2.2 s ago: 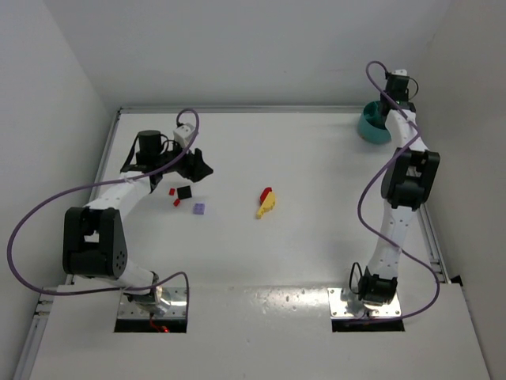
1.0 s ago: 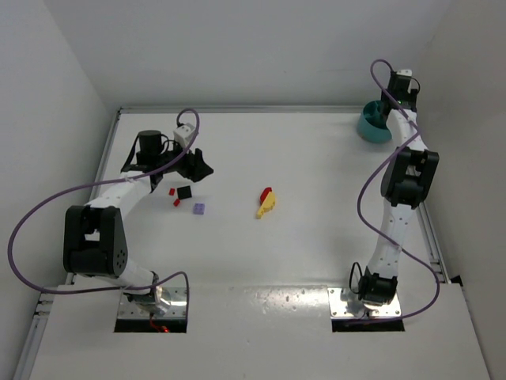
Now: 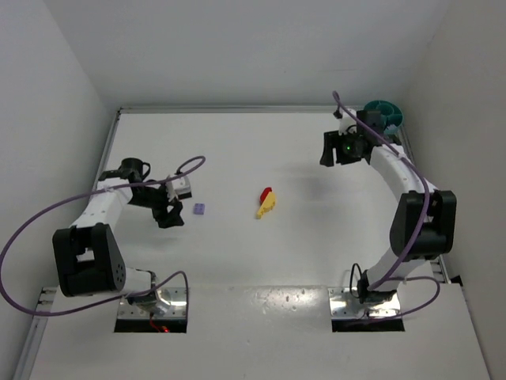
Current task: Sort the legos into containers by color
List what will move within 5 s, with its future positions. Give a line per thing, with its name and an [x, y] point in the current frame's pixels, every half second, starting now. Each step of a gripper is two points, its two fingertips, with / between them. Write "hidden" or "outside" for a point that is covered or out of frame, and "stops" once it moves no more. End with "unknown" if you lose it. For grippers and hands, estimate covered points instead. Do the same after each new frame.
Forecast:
purple square lego: [199, 209] [199, 209] [199, 209] [201, 207] [209, 192] [228, 181] [241, 174] [244, 174] hidden hidden hidden
robot's left gripper: [180, 206]/[184, 224] [195, 204]/[194, 223] [198, 199]/[198, 216] [200, 202]/[200, 211] [211, 184]/[212, 192] [236, 173]/[238, 181] [239, 171]/[242, 179] [242, 170]/[244, 179] [237, 165]/[244, 185] [227, 165]/[237, 186] [226, 160]/[238, 182]
robot's right gripper: [322, 162]/[338, 159] [313, 169]/[329, 166] [313, 169]/[330, 166] [307, 169]/[322, 167] [282, 173]/[292, 178] [250, 165]/[260, 168] [243, 169]/[252, 173] [239, 172]/[243, 174] [254, 164]/[258, 164] [326, 115]/[332, 115] [370, 112]/[376, 113]

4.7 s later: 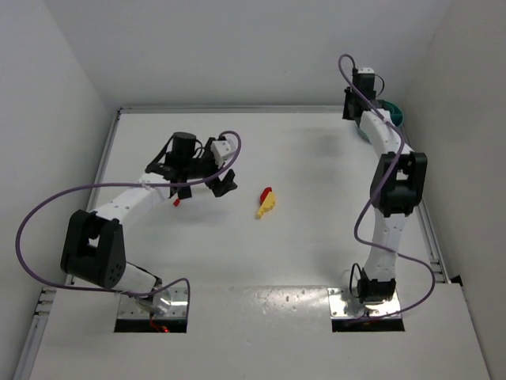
robot's right gripper: [349, 114]/[355, 114] [382, 112]/[388, 113] [400, 112]/[405, 114] [392, 117]/[397, 119] [392, 117]/[399, 119] [385, 114]/[398, 119] [373, 113]/[396, 122] [369, 114]/[392, 121] [368, 115]/[391, 123] [367, 118]/[390, 126] [359, 121]/[381, 129]

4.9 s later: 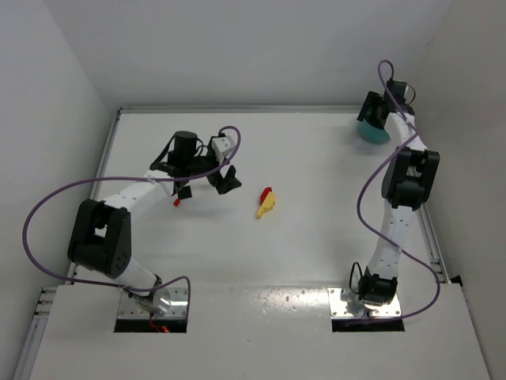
robot's right gripper: [362, 120]/[385, 128] [349, 121]/[371, 128] [344, 116]/[367, 123] [351, 114]/[376, 119] [360, 110]/[387, 114] [362, 117]/[388, 121] [367, 116]/[392, 121] [365, 117]/[389, 123] [361, 120]/[385, 127] [359, 121]/[383, 128] [357, 121]/[380, 128]

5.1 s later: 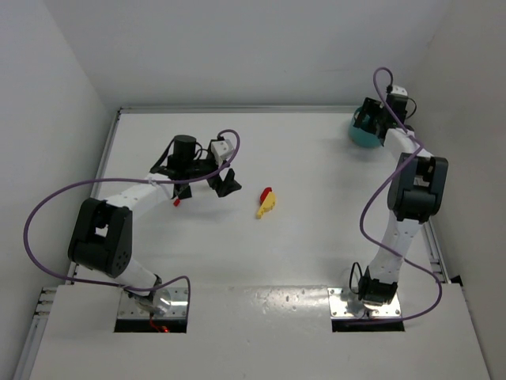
robot's right gripper: [358, 122]/[382, 129] [362, 119]/[387, 126] [359, 120]/[383, 127] [359, 121]/[384, 127] [358, 124]/[382, 130] [352, 124]/[375, 130] [342, 115]/[366, 121] [353, 118]/[378, 122] [355, 127]/[379, 131] [354, 128]/[379, 132] [358, 127]/[384, 131]

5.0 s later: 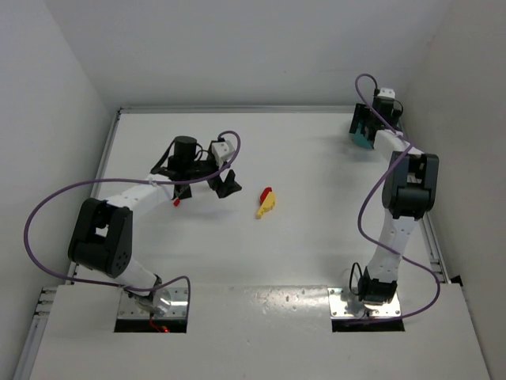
long yellow lego plate: [265, 206] [265, 206] [265, 206] [265, 206] [265, 206] [266, 205] [267, 201] [269, 192] [274, 176] [271, 174] [261, 169]
red curved lego: [266, 195] [266, 195] [266, 195] [266, 195] [266, 195] hidden [270, 192] [272, 182] [277, 166] [273, 164] [262, 158]
yellow rounded lego: [270, 203] [270, 203] [270, 203] [270, 203] [270, 204] [270, 204] [270, 202] [273, 193] [279, 176] stops
robot's left gripper: [231, 167]/[242, 187] [230, 167]/[241, 187] [227, 175]/[237, 195] [235, 206]/[242, 224] [247, 208]/[258, 220] [253, 209]/[264, 219] [260, 210]/[263, 212] [263, 196]/[266, 198] [267, 185]/[270, 186] [267, 185]/[270, 186] [264, 181]/[267, 183]
robot's right gripper: [358, 127]/[384, 131] [359, 126]/[384, 130] [362, 101]/[389, 107] [343, 146]/[369, 150] [345, 149]/[371, 155] [346, 149]/[372, 155] [342, 153]/[367, 159] [313, 162]/[328, 174] [288, 161]/[301, 172] [276, 166]/[287, 175] [277, 166]/[280, 169]

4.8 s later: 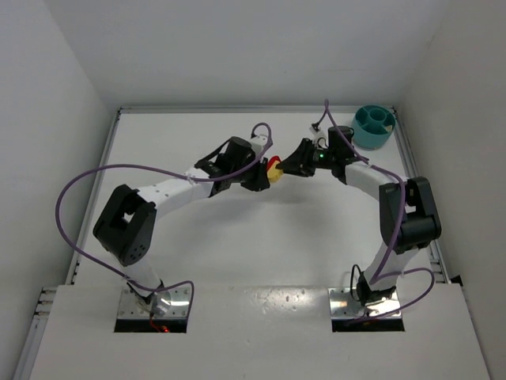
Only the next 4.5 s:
long yellow lego plate: [270, 173] [241, 161] [234, 160] [236, 161] [240, 160] [242, 157] [245, 161] [253, 175] [262, 190] [266, 198]
red curved lego: [273, 162] [241, 151] [234, 150] [237, 151] [241, 150] [242, 147] [246, 151] [257, 166] [268, 180] [274, 189]
yellow rounded lego: [276, 173] [277, 179] [303, 160] hidden hidden hidden hidden hidden hidden hidden
robot's left gripper: [266, 183]/[269, 184] [238, 172]/[241, 172] [232, 172]/[235, 173] [232, 173]/[235, 174] [237, 171]/[240, 172] [238, 169]/[241, 170] [239, 169]/[242, 170] [248, 195]/[249, 198] [257, 202]/[257, 205] [259, 204]/[259, 207]
robot's right gripper: [278, 168]/[280, 170] [279, 171]/[282, 173] [319, 141]/[326, 142] [354, 127]/[362, 129] [373, 115]/[380, 118] [378, 115]/[384, 118] [373, 113]/[390, 119] [342, 125]/[359, 128] [307, 159]/[313, 157] [296, 173]/[297, 169]

